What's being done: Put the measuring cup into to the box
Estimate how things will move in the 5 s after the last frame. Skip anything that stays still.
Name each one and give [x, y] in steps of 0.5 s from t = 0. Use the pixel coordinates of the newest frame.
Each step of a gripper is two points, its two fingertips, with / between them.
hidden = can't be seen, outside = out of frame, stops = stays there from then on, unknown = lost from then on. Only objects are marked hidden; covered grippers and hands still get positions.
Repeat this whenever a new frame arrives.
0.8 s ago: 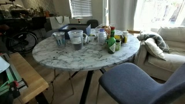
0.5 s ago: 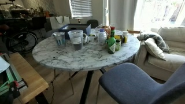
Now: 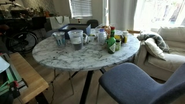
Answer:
gripper: outside [11, 9]/[8, 10] [8, 13]/[4, 13] [14, 19]/[9, 16] [27, 30]/[20, 28] [32, 30]/[25, 29] [39, 30]/[32, 29] [48, 34]/[42, 34] [49, 36]/[45, 36] [51, 38]/[49, 37] [52, 38]/[52, 38]

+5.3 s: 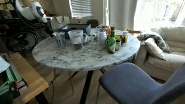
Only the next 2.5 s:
small translucent white measuring cup: [55, 36] [53, 24] [61, 18] [73, 14] [73, 21] hidden
gripper: [53, 37]/[52, 37] [51, 26]/[50, 26] [59, 21]/[59, 21] [72, 17]/[72, 17] [72, 23]/[72, 23] [75, 24]/[74, 24]

